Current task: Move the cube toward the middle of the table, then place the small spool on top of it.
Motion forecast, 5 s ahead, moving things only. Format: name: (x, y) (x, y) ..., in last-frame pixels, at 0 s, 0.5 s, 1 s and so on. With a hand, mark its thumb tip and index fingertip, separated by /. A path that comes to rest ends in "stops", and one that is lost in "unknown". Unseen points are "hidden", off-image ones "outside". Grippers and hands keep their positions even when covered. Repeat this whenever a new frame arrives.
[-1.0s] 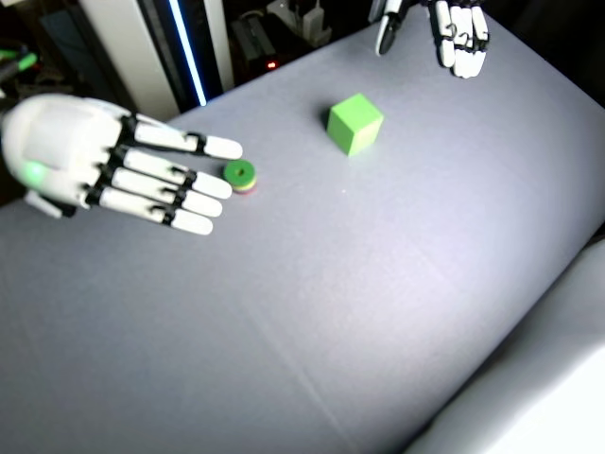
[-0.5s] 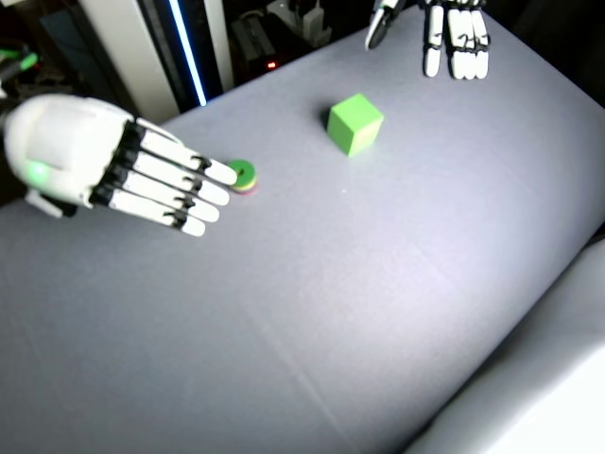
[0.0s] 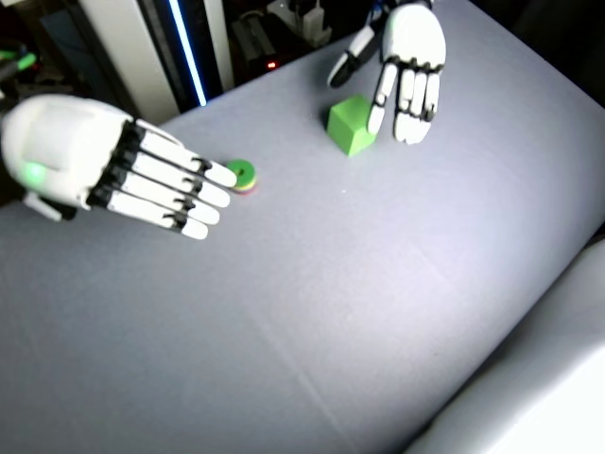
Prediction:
green cube: (354, 124) (356, 126) (395, 143) (389, 173) (382, 181) (375, 189) (370, 192) (367, 194) (363, 195) stops
left robot hand: (181, 149)/(234, 181) (181, 150)/(234, 183) (181, 150)/(234, 183) (183, 153)/(237, 184) (185, 154)/(238, 184) (187, 155)/(238, 183) (197, 155)/(247, 171) (209, 155)/(257, 156) (221, 154)/(267, 142) (227, 162)/(261, 157) (237, 169)/(263, 172)
right robot hand: (333, 85)/(372, 131) (339, 110)/(354, 159) (380, 126)/(395, 175) (372, 157)/(386, 209) (366, 165)/(379, 218) (360, 172)/(373, 228) (362, 141)/(389, 185) (367, 99)/(411, 130) (371, 57)/(432, 74) (374, 50)/(438, 67) (375, 50)/(439, 69)

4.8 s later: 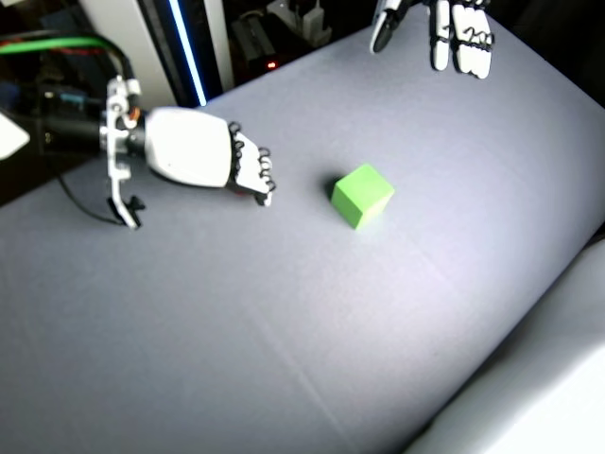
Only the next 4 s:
small green, yellow and red spool: (241, 179) hidden hidden hidden hidden hidden hidden hidden (373, 188)
left robot hand: (230, 167)/(255, 170) (247, 172)/(273, 174) (264, 177)/(292, 178) (304, 175)/(331, 175) (357, 172)/(385, 175) (367, 178)/(394, 183) (370, 173)/(406, 170) (374, 166)/(423, 152) (379, 158)/(441, 133)

